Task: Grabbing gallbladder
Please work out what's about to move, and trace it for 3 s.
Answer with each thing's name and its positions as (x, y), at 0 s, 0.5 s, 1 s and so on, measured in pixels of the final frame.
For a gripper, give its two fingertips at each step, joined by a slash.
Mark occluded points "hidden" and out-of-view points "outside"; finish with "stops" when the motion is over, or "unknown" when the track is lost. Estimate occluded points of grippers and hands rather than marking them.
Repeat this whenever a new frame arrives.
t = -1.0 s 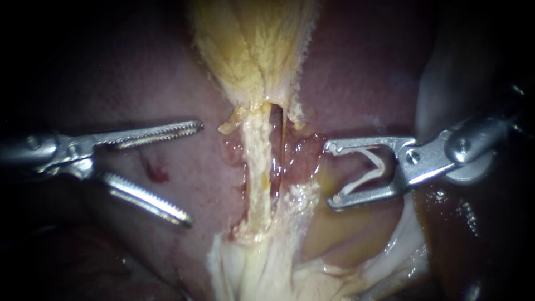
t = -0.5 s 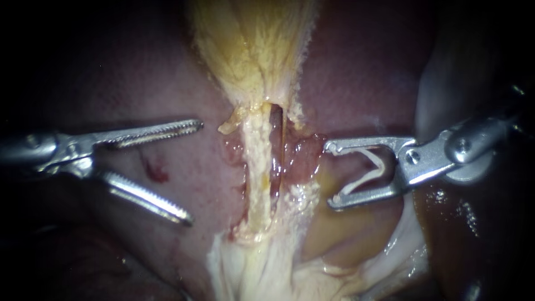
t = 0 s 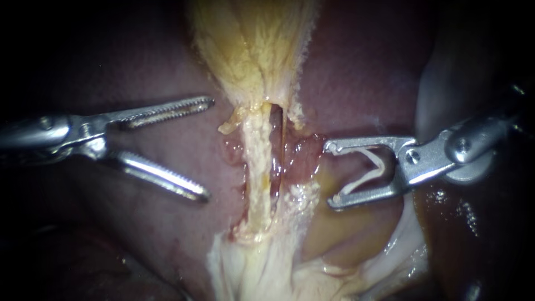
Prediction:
left gripper: (212, 102)/(208, 197) (222, 92)/(223, 176) (227, 99)/(227, 154) (231, 105)/(231, 132) (223, 110)/(223, 120) (196, 91)/(197, 103) (188, 79)/(190, 90)

